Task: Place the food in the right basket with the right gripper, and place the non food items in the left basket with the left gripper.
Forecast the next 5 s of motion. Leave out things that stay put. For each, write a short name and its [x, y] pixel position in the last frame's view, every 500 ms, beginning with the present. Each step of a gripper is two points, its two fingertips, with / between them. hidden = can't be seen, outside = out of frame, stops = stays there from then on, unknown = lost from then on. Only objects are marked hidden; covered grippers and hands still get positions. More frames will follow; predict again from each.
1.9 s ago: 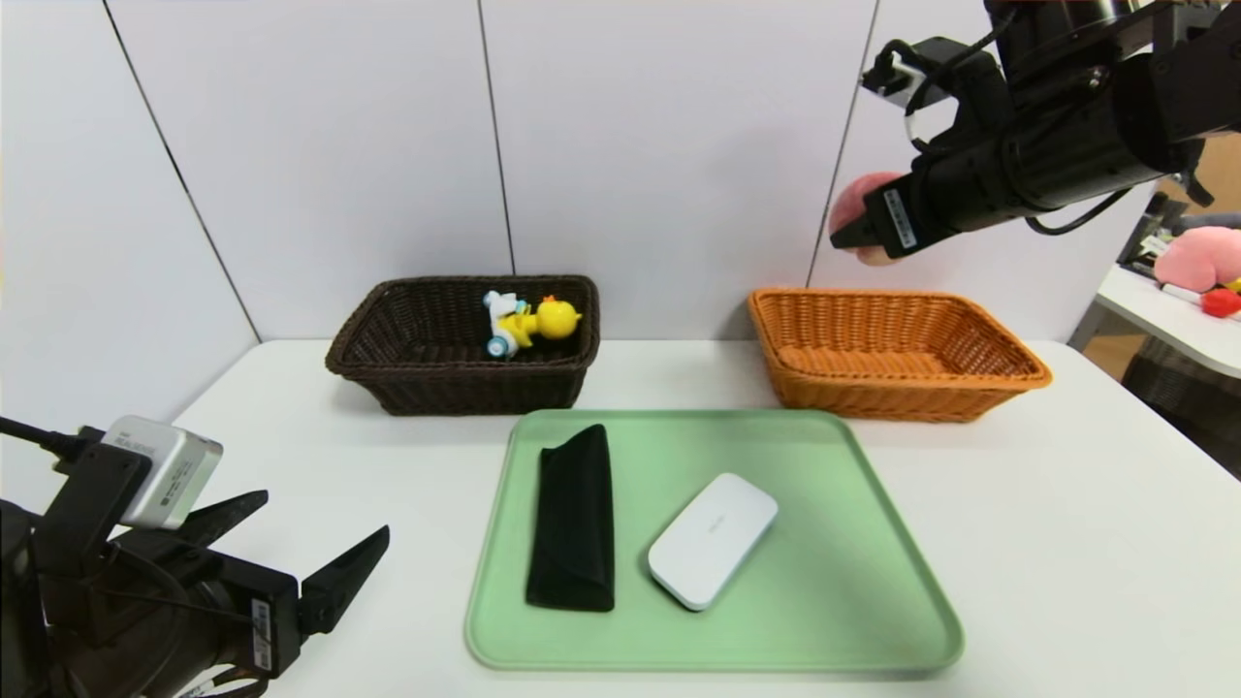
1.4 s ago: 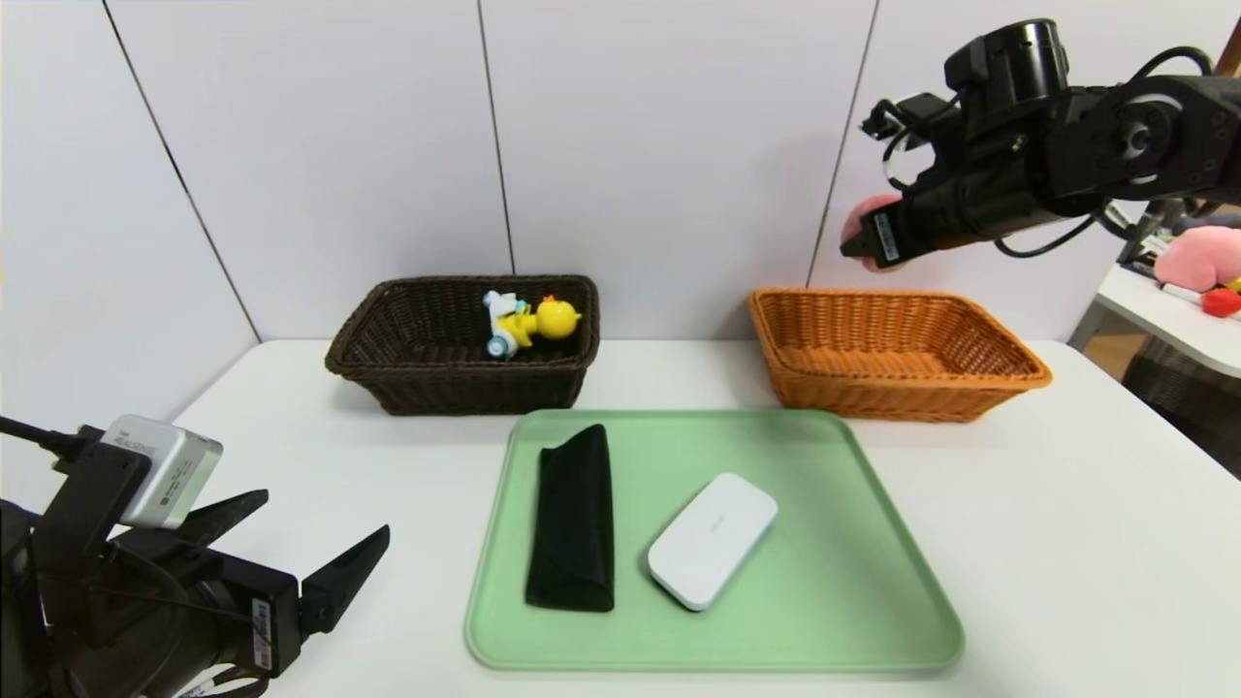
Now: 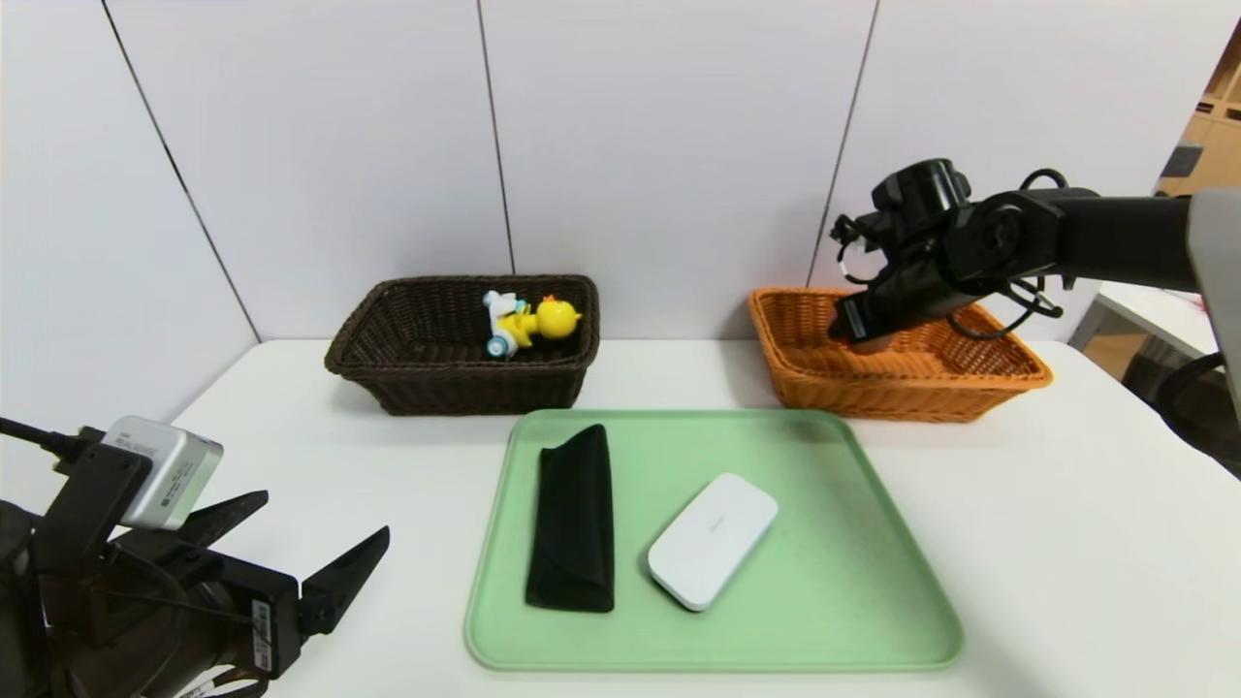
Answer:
robot's left gripper: [269, 502]/[384, 533] [269, 502]/[384, 533] [269, 503]/[384, 534] [269, 502]/[384, 534] [269, 502]/[384, 534] [268, 502]/[383, 533] [269, 502]/[383, 534] [271, 503]/[385, 533] [284, 518]/[395, 553] [342, 476]/[452, 515] [428, 419]/[536, 448]
robot's right gripper: [844, 334]/[889, 319] [842, 342]/[887, 328] [835, 348]/[888, 332] [833, 342]/[898, 322] [852, 311]/[930, 284] [880, 307]/[972, 268] [938, 409]/[1035, 359] [1006, 519]/[1110, 463] [1063, 618]/[1169, 561] [1076, 648]/[1180, 587] [1076, 662]/[1179, 599]

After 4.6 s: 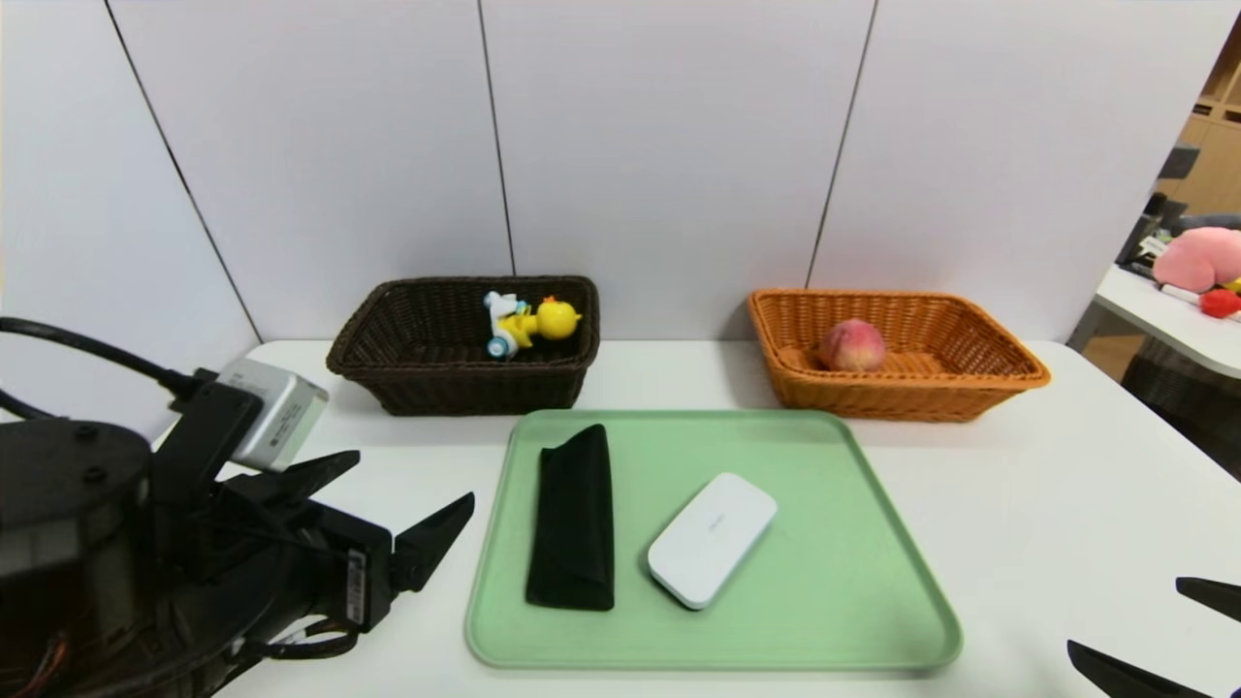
black glasses case: [572, 520] [572, 520] [572, 520] [572, 520] [572, 520] [572, 520] [572, 520] [572, 520] [574, 518] [588, 510] [603, 501]
robot's left gripper: [360, 461]/[470, 499] [441, 417]/[549, 442] [473, 450]/[584, 462] [477, 485]/[593, 493] [514, 501]/[628, 502] [519, 517]/[628, 519] [508, 517]/[612, 516] [515, 525]/[617, 524] [517, 530]/[616, 529] [543, 529]/[589, 529] [565, 521]/[593, 522]
robot's right gripper: [1076, 654]/[1179, 591] [1076, 662]/[1179, 599] [1073, 669]/[1174, 604] [1073, 674]/[1173, 606] [1072, 671]/[1172, 602] [1072, 674]/[1172, 603] [1073, 672]/[1174, 601] [1078, 673]/[1179, 602] [1084, 677]/[1185, 603] stops

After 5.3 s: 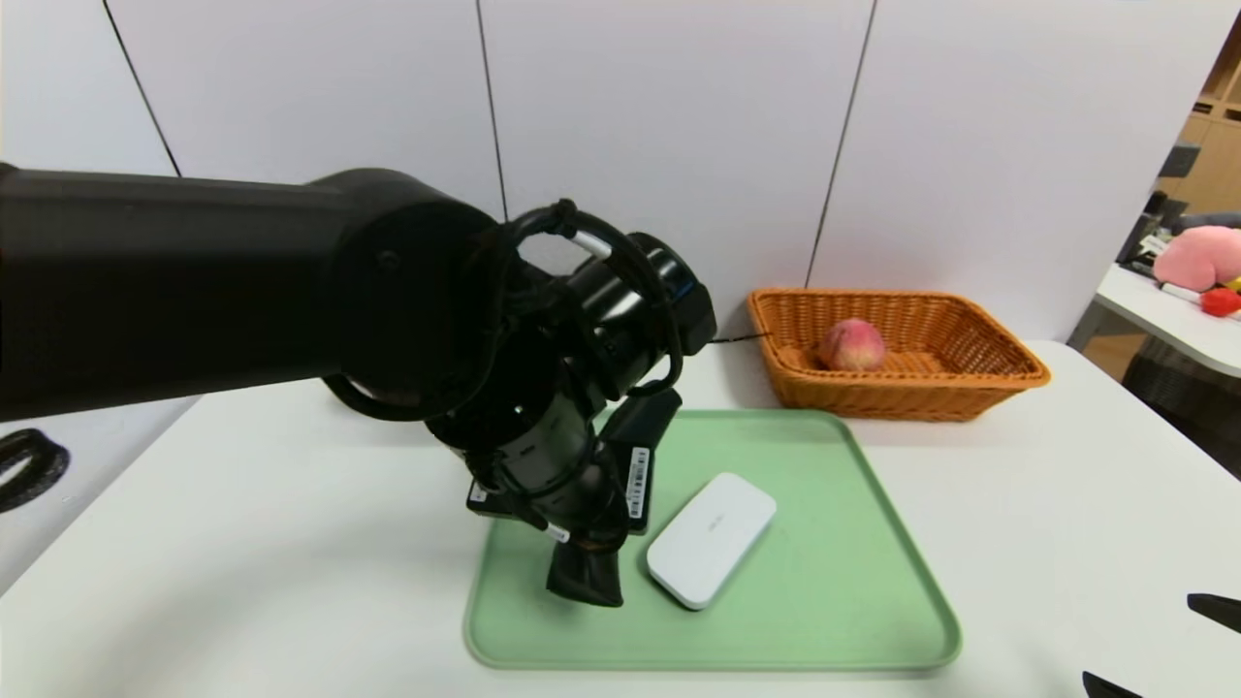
black glasses case: [611, 496] [560, 400] [502, 295] [462, 250] [463, 256] [480, 263] [462, 298] [466, 312] [473, 322] [471, 340] [462, 361]
robot's left gripper: [574, 507]/[599, 510] [542, 431]/[566, 436] [454, 305]/[474, 314] [415, 252]/[428, 264] [426, 250]/[435, 264] [451, 252]/[457, 267] [437, 282]/[441, 296] [450, 307]/[452, 320] [459, 317]/[461, 329] [460, 305]/[466, 331] [454, 284]/[467, 340]

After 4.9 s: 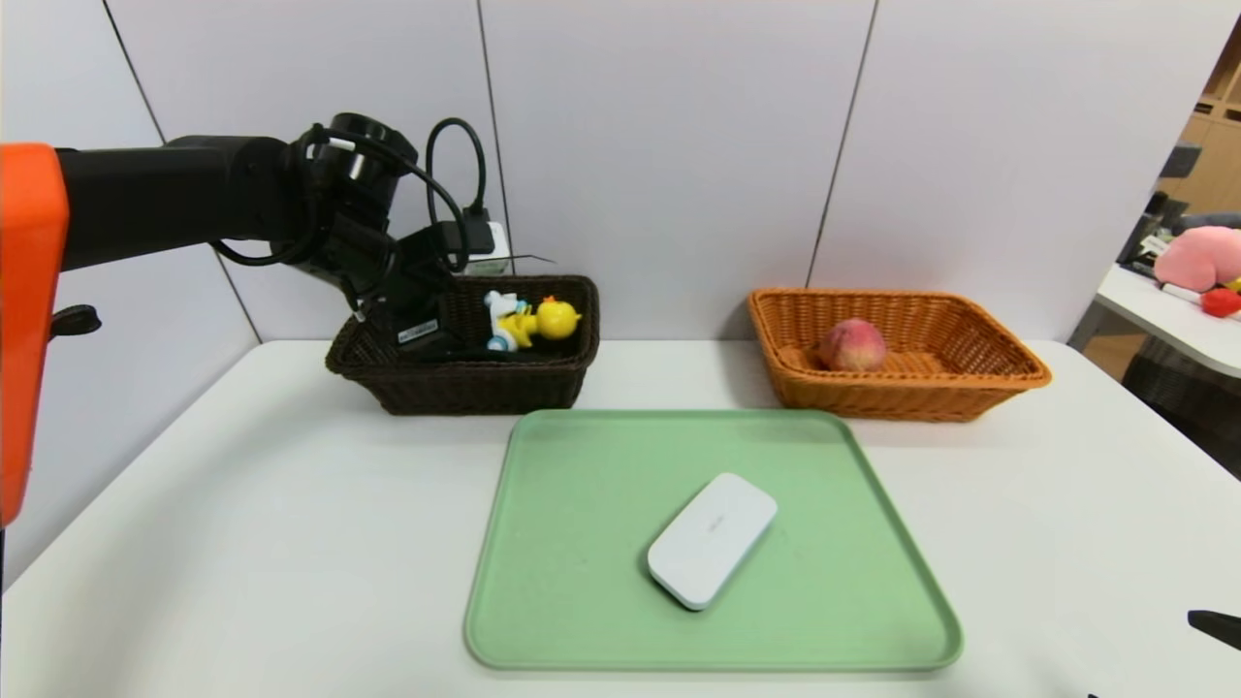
robot's left gripper: [457, 292]/[467, 342] [442, 267]/[458, 339] [501, 299]/[532, 395] [578, 375]/[659, 462] [608, 436]/[703, 510] [639, 475]/[733, 542] [660, 493]/[755, 561] [676, 506]/[771, 570] [680, 522]/[772, 581] [670, 521]/[758, 578] [683, 532]/[735, 565]

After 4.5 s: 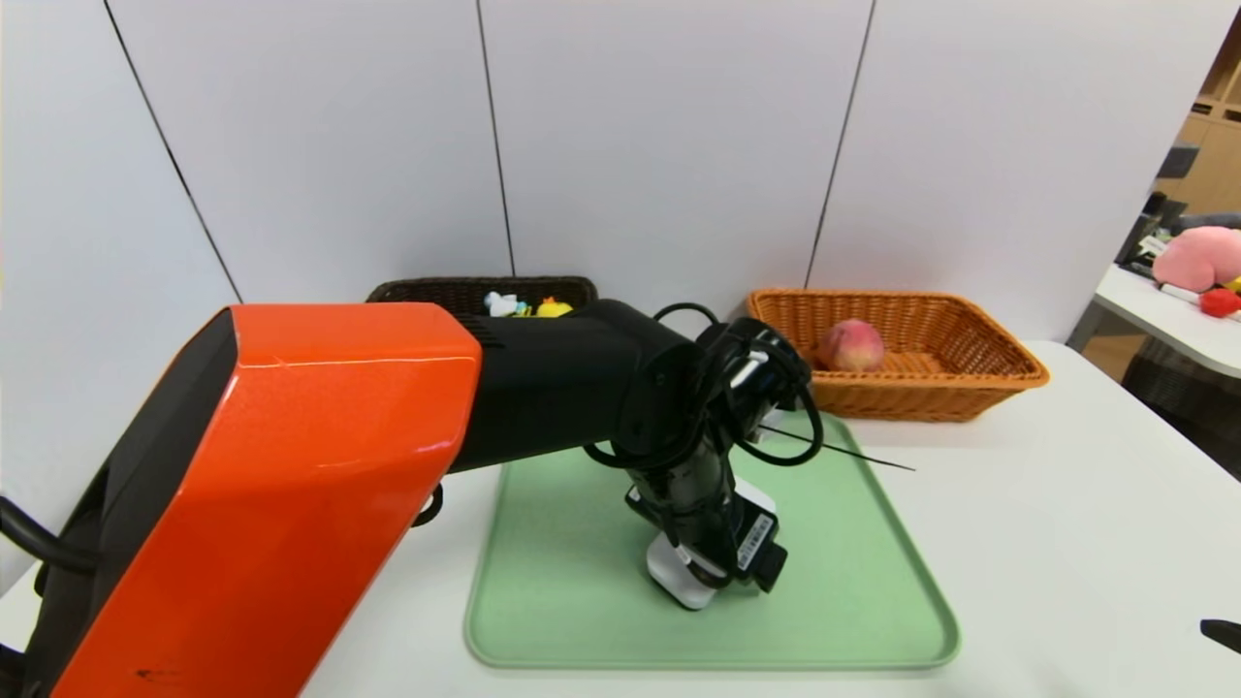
flat white device: [712, 541] [709, 534] [707, 526] [687, 477] [592, 374] [484, 317] [455, 305] [462, 307] [469, 308] [471, 321] [474, 337]
robot's left gripper: [671, 522]/[759, 579] [683, 532]/[735, 565] [682, 527]/[734, 564] [671, 465]/[722, 521] [583, 348]/[609, 418] [476, 289]/[481, 351] [448, 279]/[452, 331] [460, 275]/[465, 323] [474, 291]/[479, 335] [475, 307]/[480, 349] [472, 305]/[478, 352]

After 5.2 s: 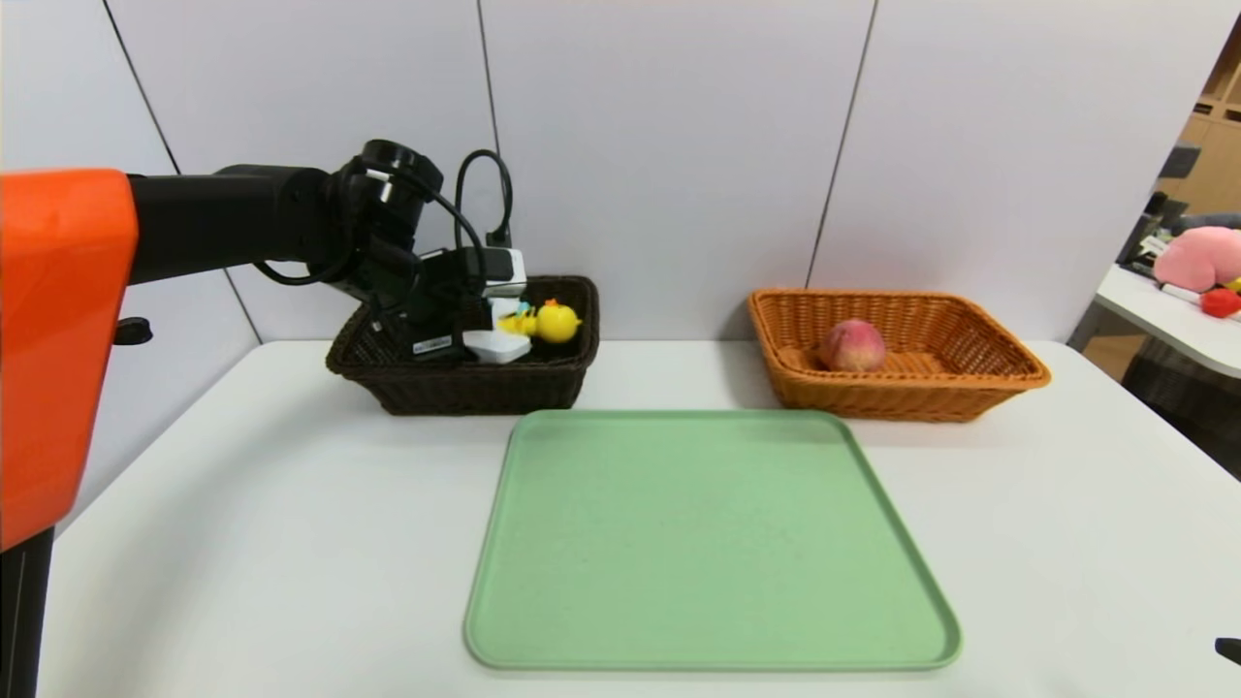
robot's left gripper: [470, 300]/[477, 355] [464, 278]/[475, 346] [434, 246]/[455, 328] [364, 190]/[396, 293] [214, 238]/[261, 370] [53, 359]/[158, 464] outside/[82, 568] outside/[20, 675] outside outside outside
robot's right gripper: outside/[1216, 653] outside/[1214, 653] outside/[1218, 636] [1147, 690]/outside [1166, 666]/outside [1199, 640]/outside [1234, 634]/outside outside outside outside outside

